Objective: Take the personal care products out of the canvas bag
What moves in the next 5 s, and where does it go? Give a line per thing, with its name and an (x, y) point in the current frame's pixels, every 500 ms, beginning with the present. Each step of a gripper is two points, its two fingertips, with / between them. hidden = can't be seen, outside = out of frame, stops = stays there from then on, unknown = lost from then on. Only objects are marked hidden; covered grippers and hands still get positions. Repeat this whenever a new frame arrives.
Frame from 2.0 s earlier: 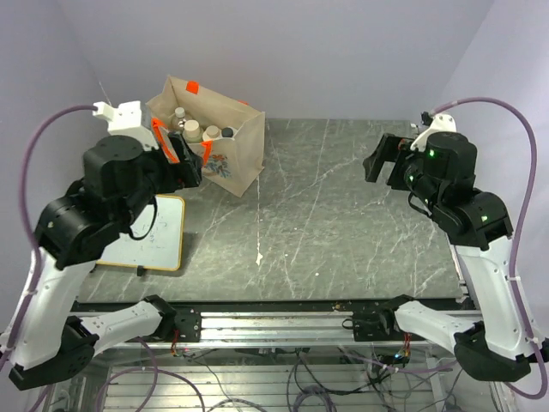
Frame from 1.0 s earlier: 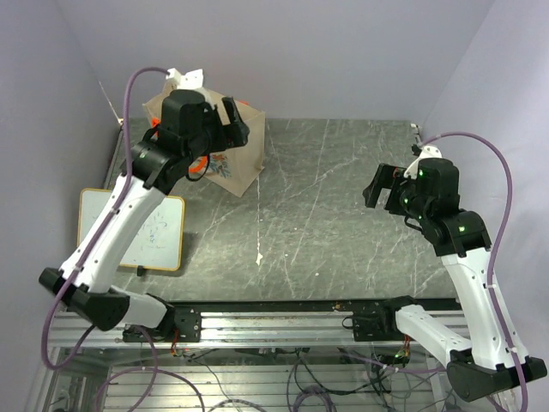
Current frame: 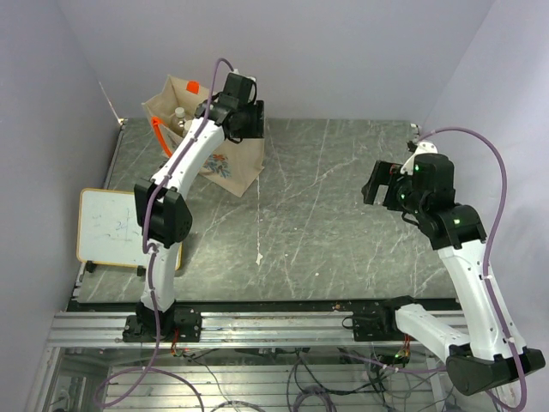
canvas bag with orange handles: (210, 136) (210, 137) (218, 141) (256, 172) (267, 192) (270, 194) stops
silver bottle with white cap: (183, 126) (183, 126) (192, 130) (243, 150) (260, 167) hidden (262, 169) (262, 169) (262, 170) (263, 169) hidden
pale green bottle with cream cap: (195, 140) (195, 140) (206, 144) (247, 167) (257, 184) hidden (258, 188) stops
robot's left gripper: (248, 136)/(264, 136) (263, 142)/(263, 142) (278, 162)/(278, 162) (300, 209)/(300, 209) (295, 240)/(298, 241) (276, 209)/(301, 214) (232, 215)/(260, 209) (245, 246)/(270, 235) (251, 262)/(272, 250) stops
robot's right gripper: (364, 188)/(398, 193) (360, 189)/(393, 194) (353, 192)/(385, 197) (350, 194)/(382, 201) (335, 194)/(365, 199) (320, 189)/(346, 193) (294, 192)/(318, 189) (297, 227)/(321, 223) (299, 245)/(322, 243) (304, 226)/(331, 223) (264, 191)/(293, 182)

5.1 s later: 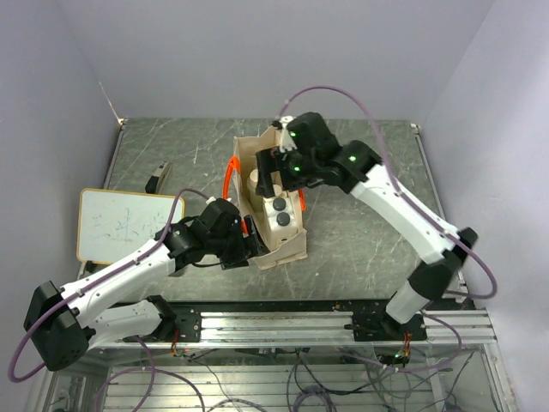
silver bottle with white cap: hidden hidden (263, 169) hidden hidden hidden (269, 164) (277, 131) (335, 168) (363, 188) (368, 190)
robot's left gripper: (248, 263)/(270, 254) (244, 257)/(269, 252) (240, 255)/(266, 254) (240, 248)/(267, 250) (234, 249)/(261, 250) (233, 249)/(260, 249) (237, 244)/(263, 241) (242, 233)/(269, 229) (244, 228)/(271, 227) (240, 228)/(268, 226) (233, 220)/(262, 218)
robot's right gripper: (258, 191)/(287, 182) (254, 172)/(273, 167) (258, 156)/(274, 153) (257, 161)/(273, 158) (257, 157)/(268, 155) (259, 154)/(267, 152) (260, 143)/(268, 141) (274, 100)/(284, 99) (338, 130)/(350, 130) (379, 170)/(389, 171) (372, 166)/(381, 167)

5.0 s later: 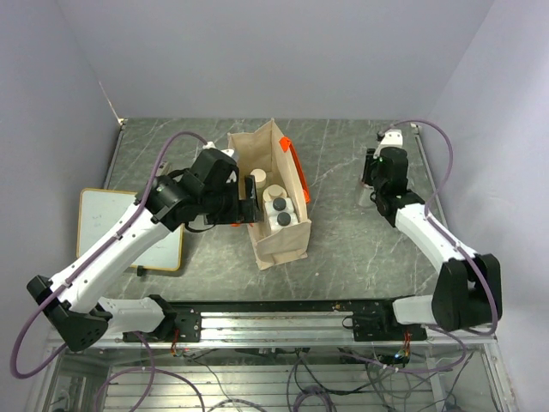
silver bottle with white cap: (368, 190) (348, 174) (344, 165) stops
robot's left gripper: (232, 219)/(261, 217) (217, 213)/(248, 212) (211, 209)/(241, 208) (216, 209)/(246, 205) (219, 214)/(246, 209) (216, 217)/(243, 210) (203, 224)/(231, 217) (204, 222)/(233, 217) (208, 216)/(237, 214) stops
robot's right gripper: (369, 165)/(378, 165) (348, 152)/(356, 151) (344, 145)/(353, 144) (346, 137)/(374, 139) (346, 180)/(373, 186) (268, 173)/(296, 164) (243, 182)/(272, 169) (244, 192)/(270, 178) (244, 189)/(270, 177) (249, 197)/(276, 185) (250, 198)/(275, 187)

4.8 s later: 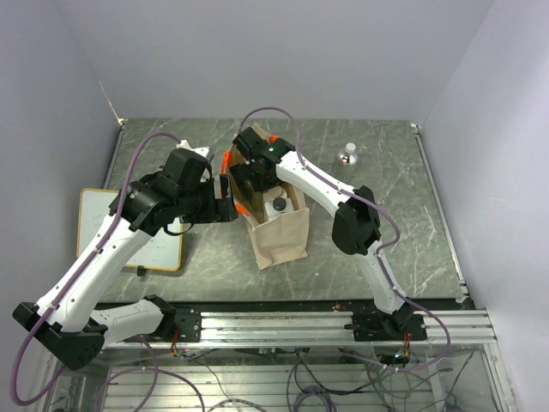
pale green bottle with cream cap: (256, 189) (256, 189) (256, 181) (258, 163) (302, 144) (353, 175) (365, 187) (370, 175) (368, 172) stops
robot's left gripper: (207, 215)/(236, 214) (208, 216)/(236, 213) (208, 224)/(236, 218) (208, 225)/(235, 218) (213, 223)/(239, 215) (227, 215)/(252, 207) (231, 210)/(256, 204) (227, 204)/(254, 200) (229, 201)/(256, 199) (228, 201)/(255, 198) (229, 217)/(255, 210)
robot's right gripper: (250, 199)/(276, 187) (251, 195)/(270, 187) (251, 185)/(271, 179) (249, 160)/(271, 159) (311, 124)/(330, 131) (350, 183)/(374, 187) (362, 179)/(384, 184) (366, 172)/(386, 175) (362, 170)/(382, 171) (361, 165)/(387, 169) (344, 184)/(368, 189)

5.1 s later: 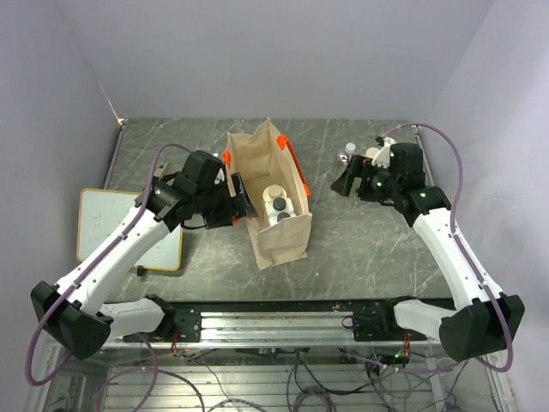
cream bottle with dark lettering: (274, 201) (274, 201) (274, 201) (274, 201) (274, 201) (274, 201) (274, 201) (274, 196) (276, 179) (296, 148) (335, 148)
robot's left gripper: (232, 222)/(256, 213) (240, 230)/(262, 220) (241, 246)/(262, 242) (244, 254)/(263, 251) (234, 246)/(256, 239) (235, 247)/(256, 240) (237, 243)/(259, 240) (237, 241)/(259, 239) (238, 237)/(260, 234) (238, 234)/(259, 230) (239, 228)/(261, 224)
robot's right gripper: (332, 186)/(355, 190) (281, 191)/(301, 190) (263, 228)/(287, 226) (273, 221)/(301, 220) (265, 185)/(294, 179) (265, 192)/(288, 186) (263, 204)/(287, 197) (265, 205)/(285, 199) (265, 180)/(286, 179) (287, 143)/(299, 154) (344, 132)/(354, 144)

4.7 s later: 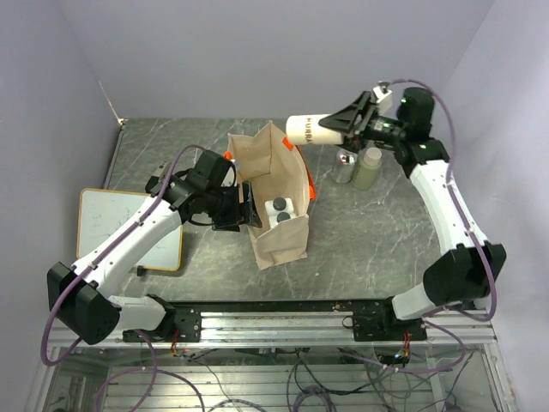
cream bottle with dark lettering: (314, 130) (356, 165) (390, 185) (396, 179) (392, 174) (390, 171) stops
robot's left gripper: (239, 229)/(261, 224) (239, 228)/(261, 224) (240, 228)/(262, 225) (239, 224)/(261, 223) (239, 224)/(261, 223) (238, 224)/(261, 223) (236, 229)/(259, 227) (242, 232)/(263, 228) (243, 237)/(264, 232) (247, 252)/(268, 247) (248, 253)/(269, 249)
robot's right gripper: (320, 123)/(325, 137) (354, 159)/(371, 169) (382, 180)/(402, 188) (390, 174)/(407, 185) (386, 167)/(402, 178) (383, 161)/(403, 174) (389, 173)/(414, 188) (343, 171)/(369, 179) (271, 190)/(291, 187) (291, 238)/(310, 231) (276, 214)/(305, 205)

